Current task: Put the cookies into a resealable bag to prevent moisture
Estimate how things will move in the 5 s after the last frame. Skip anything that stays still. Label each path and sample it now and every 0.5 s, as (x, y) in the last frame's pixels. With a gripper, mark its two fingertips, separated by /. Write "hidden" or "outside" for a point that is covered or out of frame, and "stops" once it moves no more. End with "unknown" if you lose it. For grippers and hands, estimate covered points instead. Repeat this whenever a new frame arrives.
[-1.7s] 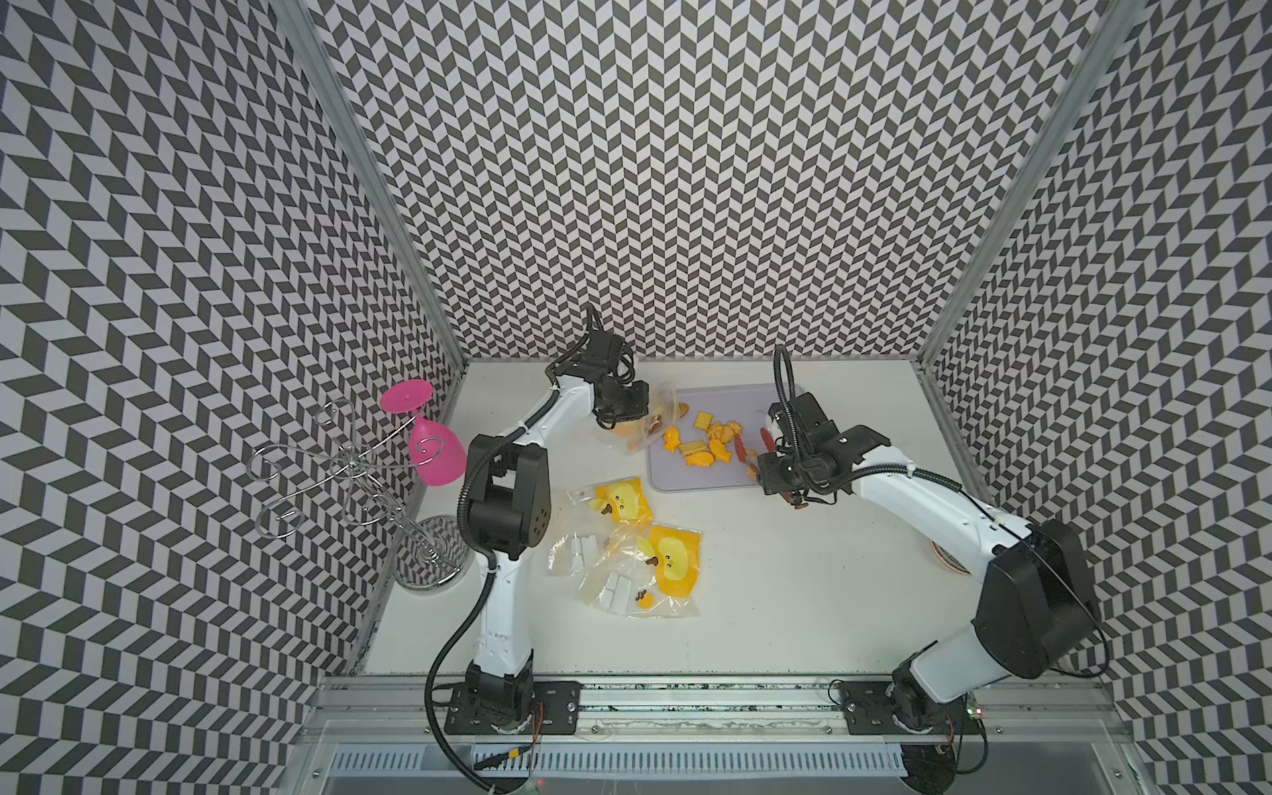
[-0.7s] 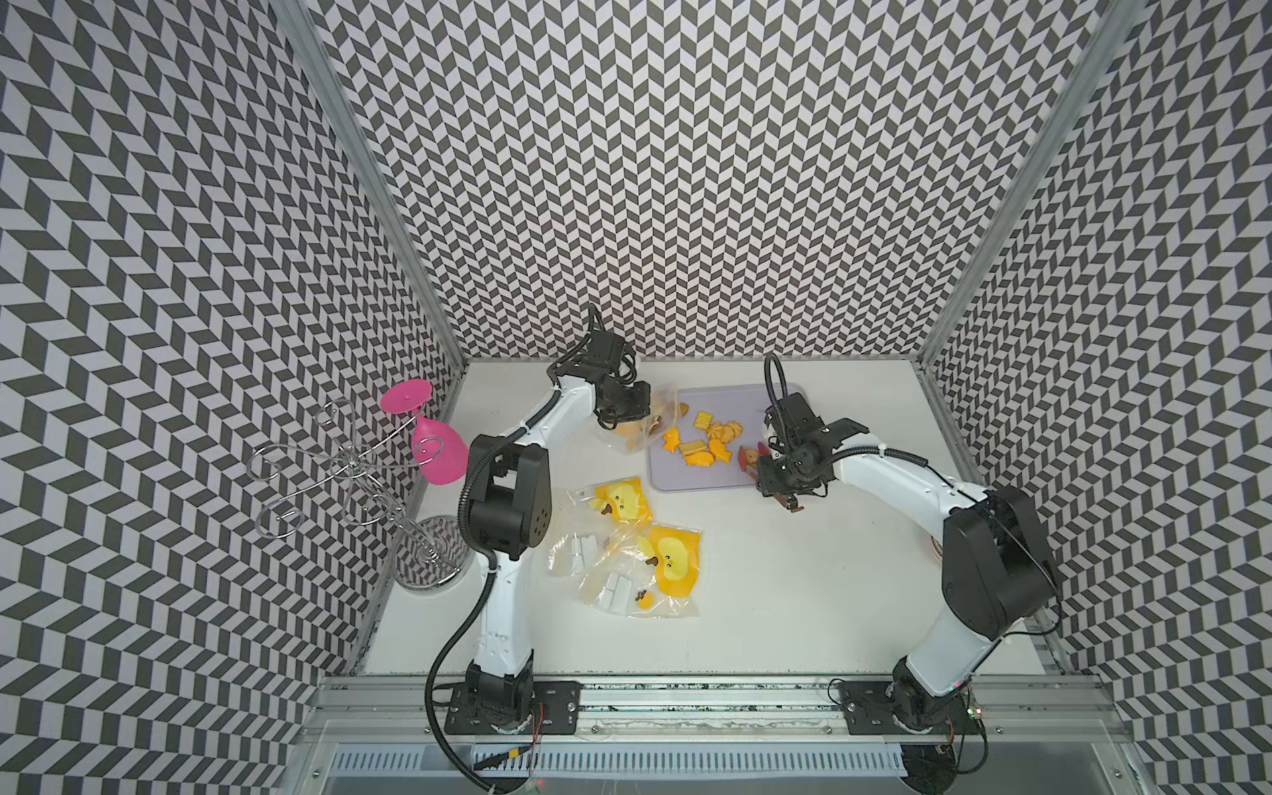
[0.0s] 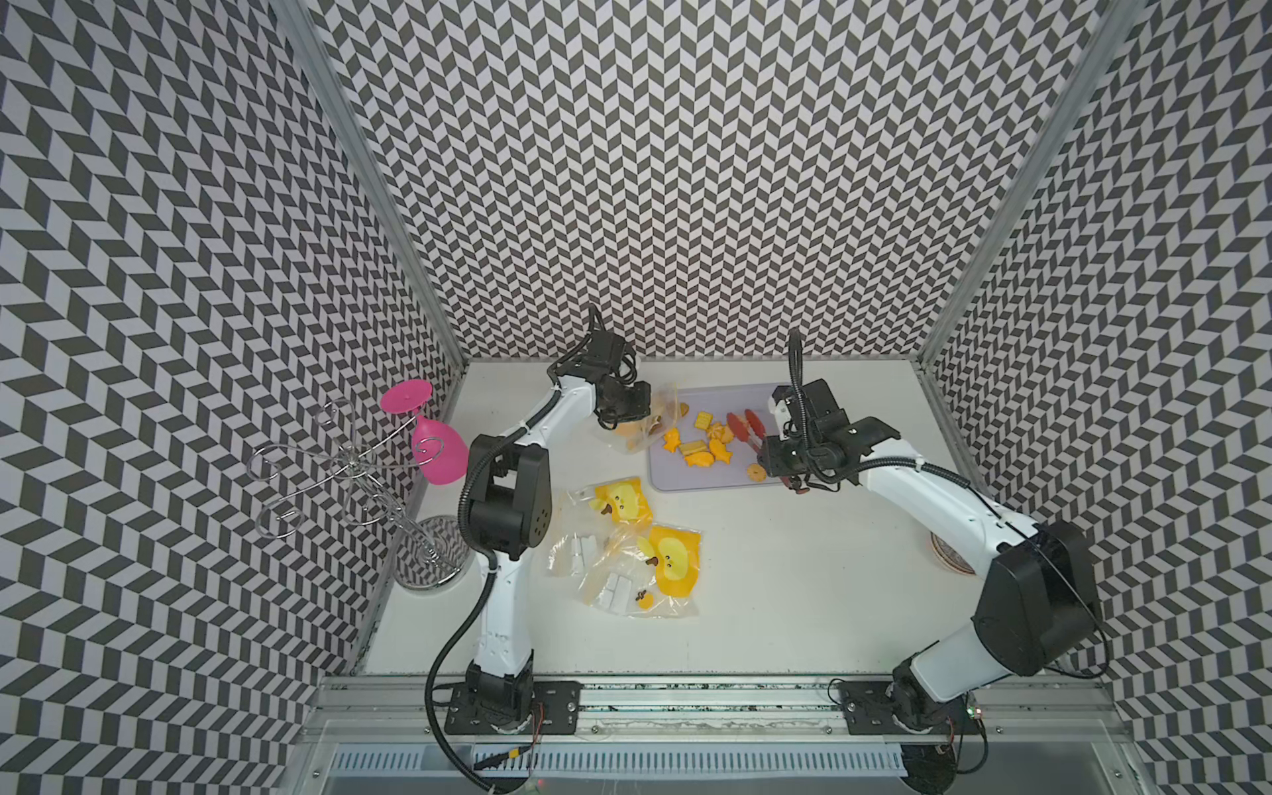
red-tipped tongs: (769, 449) (738, 444) (708, 439) (718, 439) (785, 483) (775, 491) (767, 468) (759, 446) (713, 429) (711, 434) (719, 439)
orange cookie: (745, 425) (708, 420) (670, 415) (636, 433) stops
round orange cookie: (757, 473) (757, 473) (757, 473) (757, 473) (757, 473) (753, 473) (744, 448) (735, 422) (683, 406) (654, 419) (632, 433)
robot's right gripper: (759, 459)/(775, 457) (704, 437)/(717, 433) (698, 447)/(711, 444) (703, 448)/(723, 444) (768, 491)/(793, 489) (764, 496)/(791, 494) (768, 503)/(790, 500) (759, 469)/(777, 467) (699, 433)/(714, 431) (693, 446)/(710, 443) (704, 449)/(724, 446)

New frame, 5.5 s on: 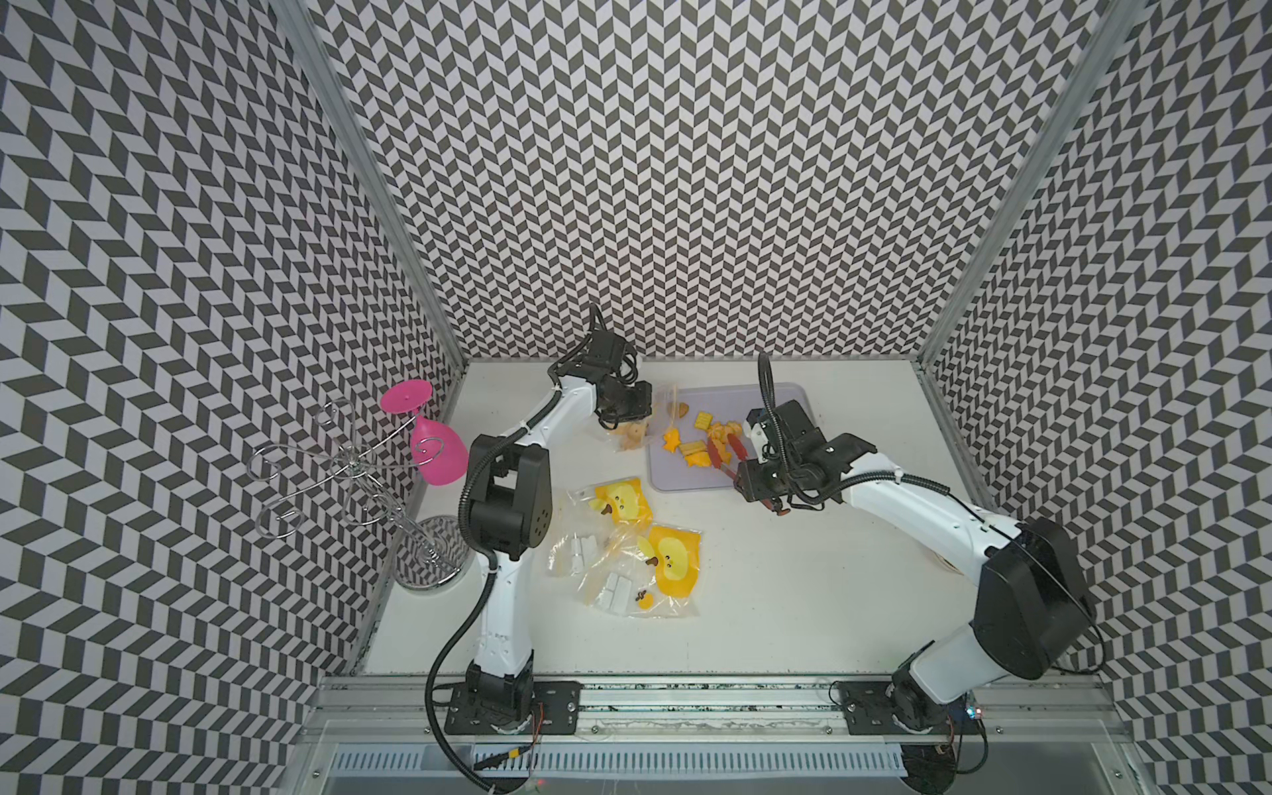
red-tipped tongs: (747, 473) (737, 487) (734, 492) (731, 493) (727, 485) (729, 483) (732, 465) (717, 434) (702, 428) (702, 433) (781, 461)
oblong orange cookie: (700, 459) (700, 459) (700, 459) (700, 459) (701, 458) (702, 460) (704, 440) (689, 405) (670, 407) (662, 431) (660, 431)
robot's right gripper: (736, 484)/(758, 480) (730, 497)/(751, 492) (728, 503)/(748, 498) (724, 507)/(746, 501) (718, 495)/(738, 490) (731, 493)/(738, 491) (739, 482)/(747, 481) (716, 436)/(723, 435) (702, 442)/(709, 441) (693, 441)/(707, 439) (768, 468)/(786, 468)

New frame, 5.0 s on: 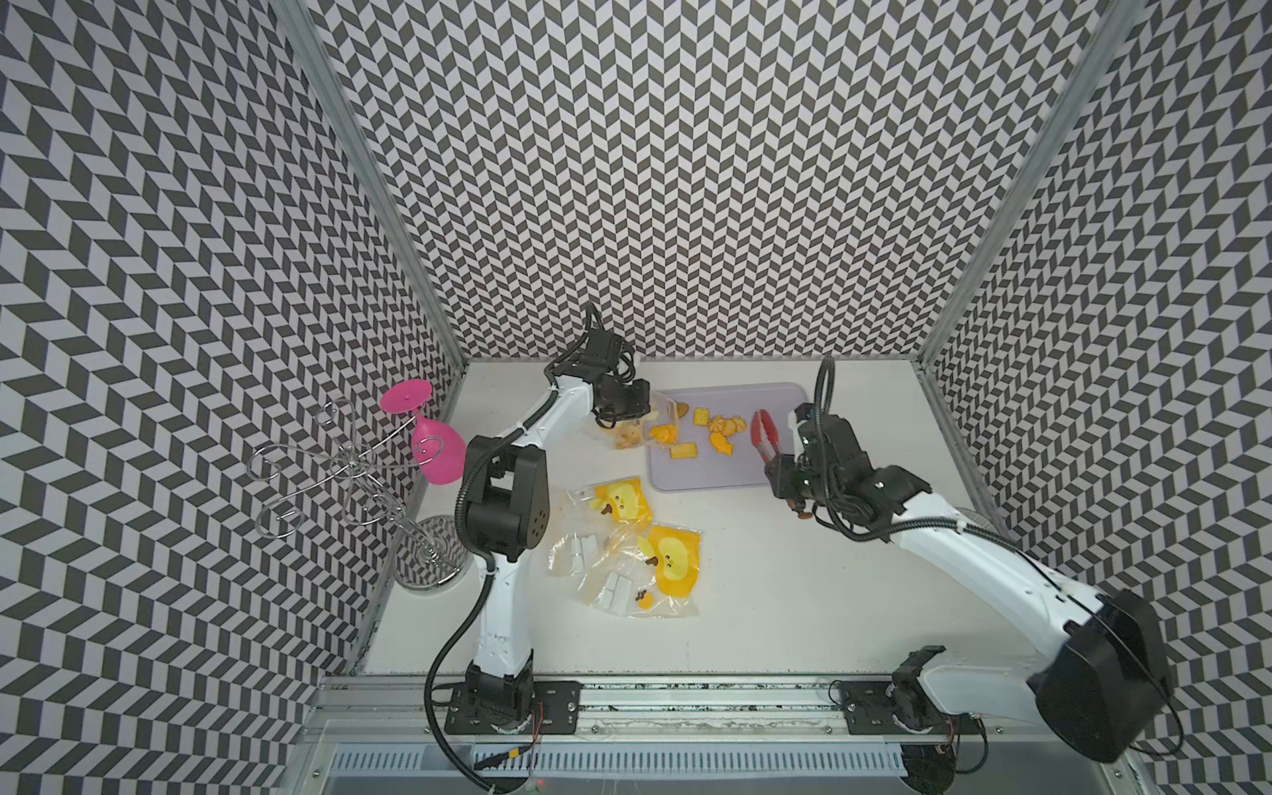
red-tipped tongs: (781, 461) (834, 516) (835, 529) stops
clear resealable bag with yellow print: (642, 423) (643, 412) (666, 407) (709, 414) (747, 435) (745, 456) (748, 481) (751, 500) stops
orange cookie: (630, 437) (630, 428) (652, 428) (698, 434) (739, 455) (734, 475) (738, 504) (743, 527) stops
round orange cookie: (626, 435) (625, 426) (647, 427) (692, 434) (731, 457) (726, 477) (730, 507) (735, 531) stops
oblong orange cookie: (660, 431) (654, 424) (667, 417) (711, 429) (749, 453) (745, 474) (750, 502) (755, 525) stops
robot's left gripper: (648, 409)/(649, 409) (648, 390)/(649, 390) (655, 374)/(655, 374) (717, 398)/(718, 398) (746, 407)/(747, 407) (740, 428)/(740, 428) (741, 464)/(750, 468) (691, 420)/(728, 432) (693, 489)/(718, 514) (708, 489)/(725, 518) (717, 490)/(729, 512)
robot's right gripper: (768, 468)/(786, 468) (834, 520)/(856, 529) (818, 518)/(859, 535) (800, 459)/(836, 469) (761, 447)/(792, 452) (772, 466)/(773, 466) (774, 479)/(775, 479) (773, 460)/(774, 460) stops

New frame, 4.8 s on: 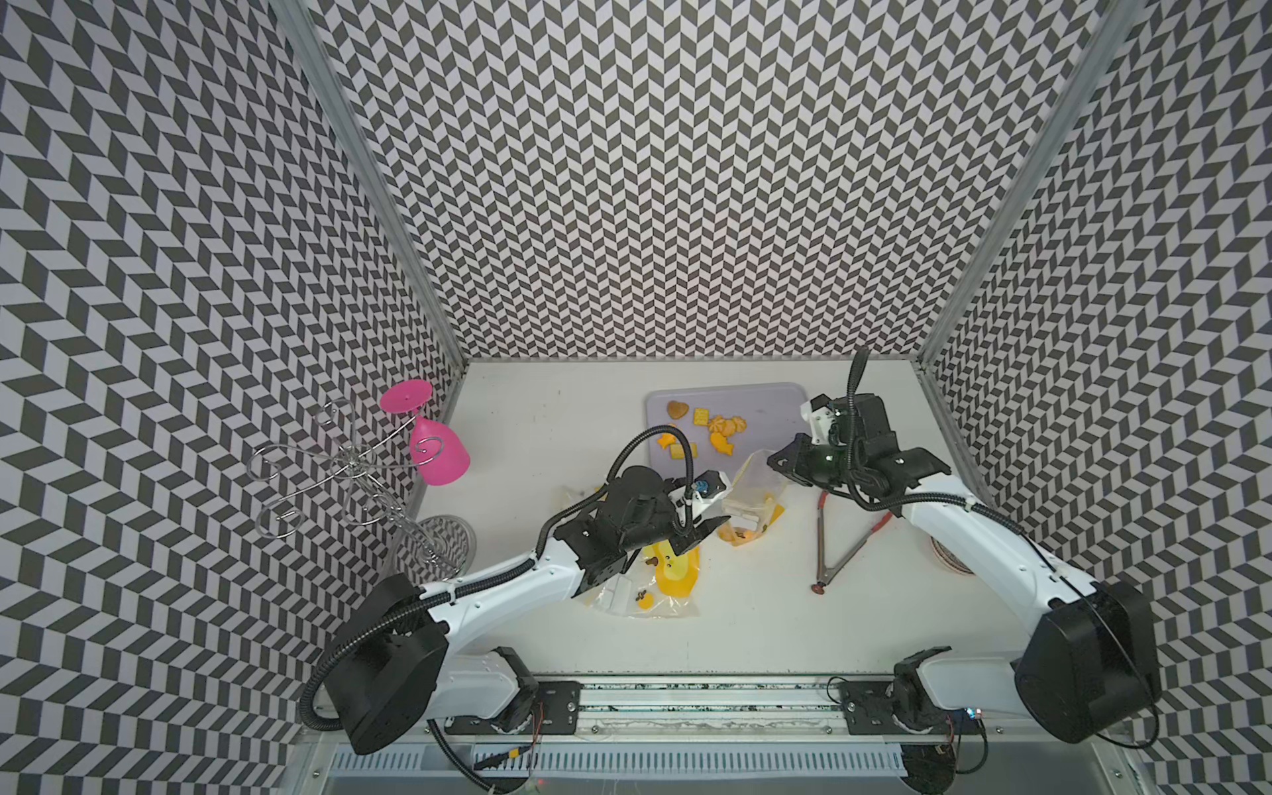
clear resealable bag with yellow print: (751, 499) (749, 499) (744, 498) (724, 495) stops
orange cookie: (743, 527) (741, 527) (735, 524) (711, 514) (718, 521) stops
round orange cookie: (735, 531) (731, 531) (725, 525) (699, 506) (706, 513) stops
oblong orange cookie: (755, 525) (753, 525) (748, 524) (727, 520) (735, 525) stops
robot's left gripper: (715, 491)/(728, 517) (725, 491)/(730, 501) (725, 495)/(725, 496) (700, 461)/(700, 462) (692, 459)/(692, 460) (687, 458)/(688, 459) (688, 460)/(689, 461) (688, 459)/(688, 460) (685, 456)/(685, 457) (698, 454)/(703, 485) (698, 469)/(700, 482)
robot's right gripper: (769, 461)/(770, 461) (768, 461)/(769, 462) (770, 447)/(776, 449) (796, 424)/(829, 421) (779, 467)/(807, 454) (766, 494)/(790, 474) (756, 488)/(771, 470) (760, 478)/(761, 477) (778, 472)/(779, 471) (778, 491)/(779, 490) (778, 491)/(779, 491)

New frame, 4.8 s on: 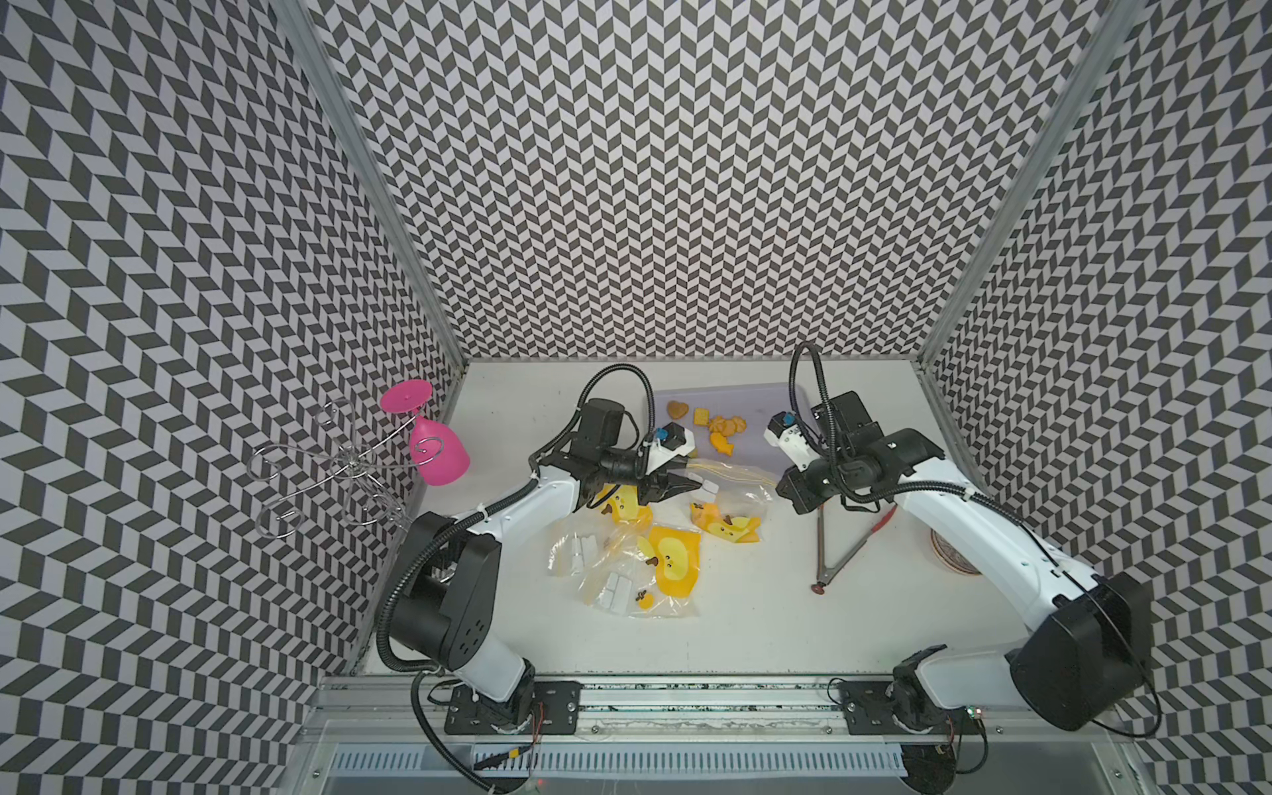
robot's right gripper: (778, 491)/(779, 491) (780, 491)/(781, 490) (776, 480)/(798, 459) (778, 492)/(794, 475) (776, 493)/(786, 481) (778, 502)/(784, 496) (763, 499)/(766, 495) (756, 497)/(757, 495) (750, 497)/(753, 493) (747, 492)/(748, 489) (740, 491)/(743, 484)

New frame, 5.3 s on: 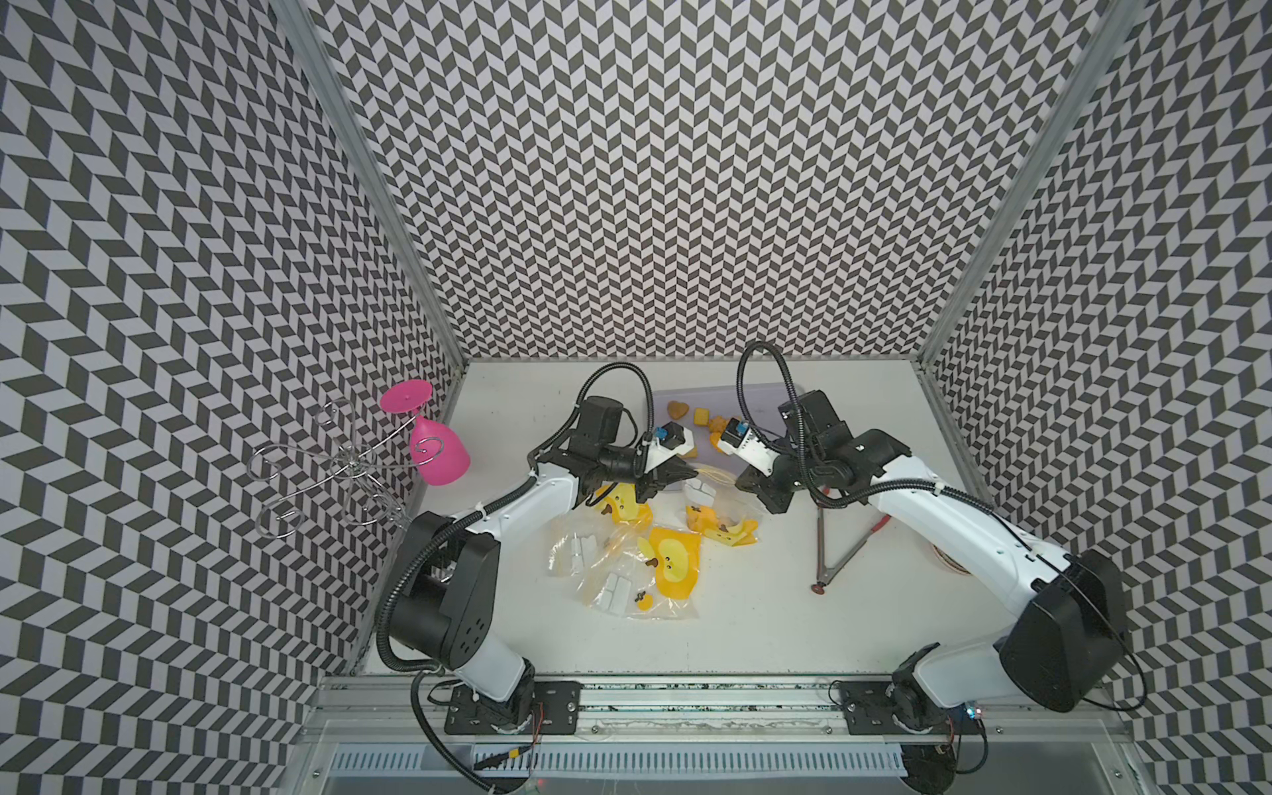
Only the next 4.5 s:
robot's right gripper: (736, 487)/(737, 485) (731, 489)/(734, 483) (722, 491)/(723, 487) (713, 488)/(714, 484) (706, 487)/(707, 484) (701, 487)/(701, 486) (702, 486)/(702, 485) (717, 489)/(718, 488) (730, 495)/(733, 490) (743, 495)/(747, 490)

